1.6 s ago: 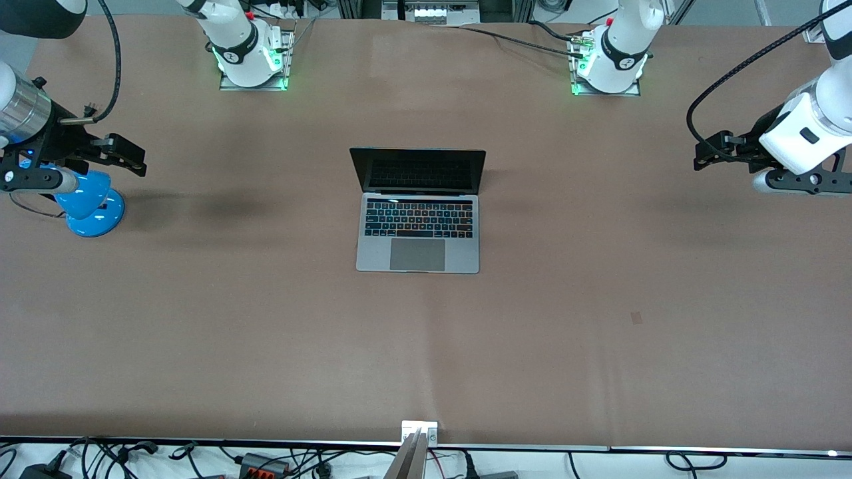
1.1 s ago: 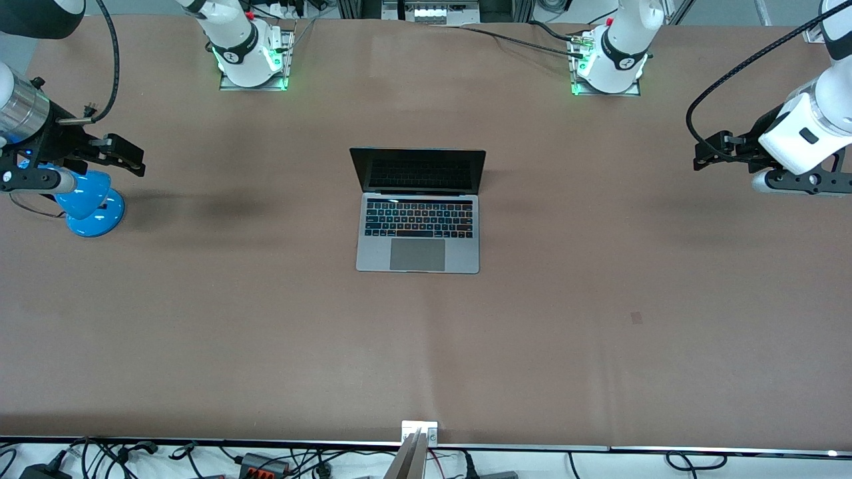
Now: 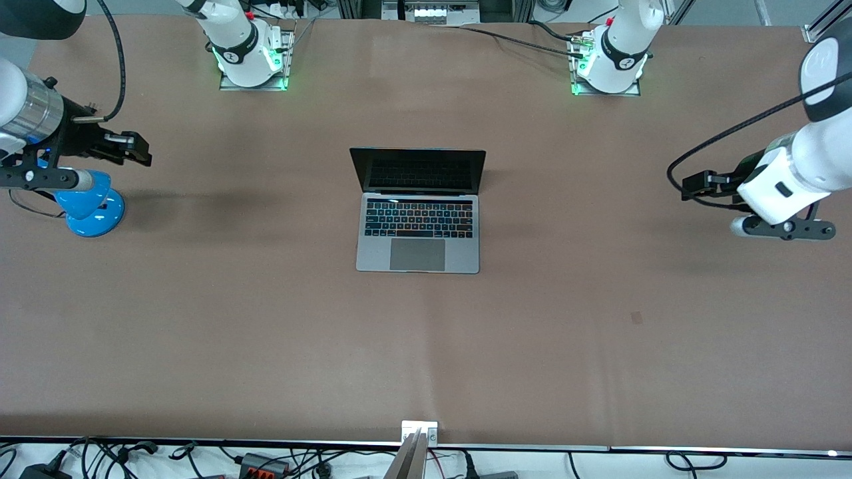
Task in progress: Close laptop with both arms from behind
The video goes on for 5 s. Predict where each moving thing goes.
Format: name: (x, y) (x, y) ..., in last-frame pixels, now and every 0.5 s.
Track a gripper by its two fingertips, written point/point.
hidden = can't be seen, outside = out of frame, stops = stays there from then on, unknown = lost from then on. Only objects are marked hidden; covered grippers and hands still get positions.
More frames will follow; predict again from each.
silver laptop: (418, 210) (418, 210) (418, 210) (418, 210) (418, 210) (418, 210) (418, 210) (418, 212) (418, 218) (418, 224) (418, 232)
robot's left gripper: (684, 195)/(732, 199) (679, 189)/(705, 192) (647, 179)/(648, 179) (550, 140)/(551, 141) (507, 106)/(507, 106) (487, 106)/(487, 106) (473, 125)/(473, 125) (463, 140)/(463, 140) (464, 165)/(464, 165) (469, 182)/(470, 182) (464, 207)/(464, 208)
robot's right gripper: (122, 160)/(149, 162) (186, 160)/(186, 160) (253, 155)/(253, 155) (294, 128)/(294, 128) (331, 125)/(332, 125) (355, 138)/(355, 138) (359, 143)/(359, 143) (364, 154)/(364, 154) (368, 163)/(368, 163) (370, 175)/(370, 175) (370, 188)/(371, 188)

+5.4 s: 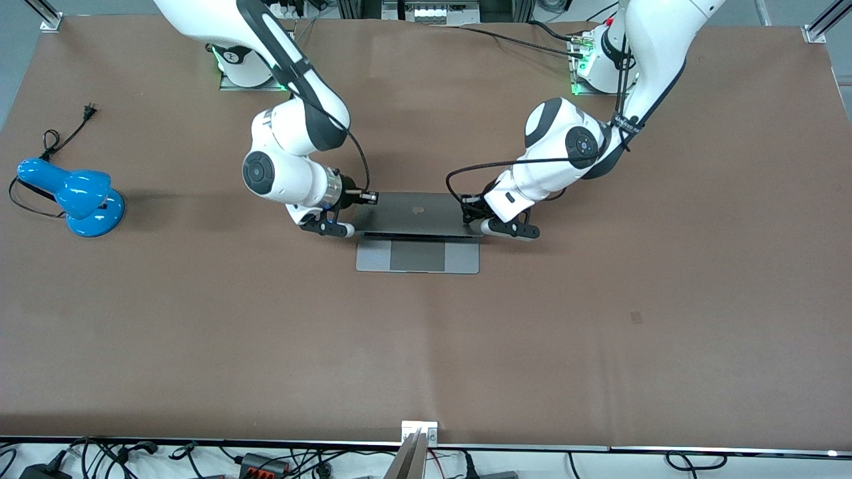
robot's left gripper: (463, 220)/(464, 221) (461, 239)/(461, 239) (458, 248)/(458, 248) (456, 252)/(456, 252) (460, 260)/(460, 260) (474, 251)/(474, 251) (528, 243)/(530, 243) (563, 234)/(589, 243) (613, 205)/(664, 219) (674, 180)/(728, 187) (697, 178)/(749, 179)
robot's right gripper: (373, 200)/(373, 200) (371, 214)/(371, 214) (372, 223)/(372, 223) (372, 224)/(373, 224) (372, 229)/(372, 229) (351, 226)/(351, 226) (296, 210)/(296, 210) (211, 195)/(212, 195) (144, 166)/(145, 166) (123, 171)/(146, 170) (91, 180)/(143, 178)

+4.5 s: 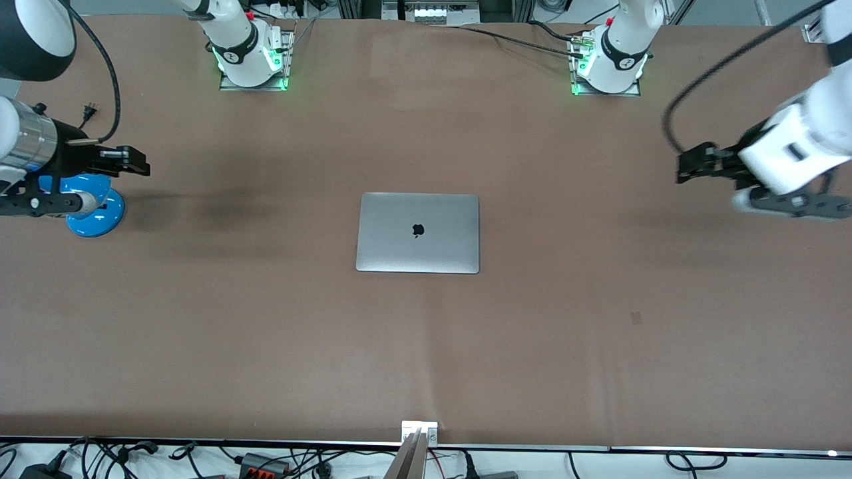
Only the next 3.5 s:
robot's left gripper: (678, 179)/(733, 185) (696, 179)/(748, 180) (691, 172)/(744, 173) (687, 167)/(738, 168) (689, 167)/(741, 168) (694, 166)/(746, 168) (700, 169)/(754, 173) (708, 174)/(762, 178)
robot's right gripper: (120, 171)/(146, 170) (90, 181)/(142, 178) (84, 186)/(137, 183) (55, 187)/(110, 186) (60, 176)/(115, 174) stops

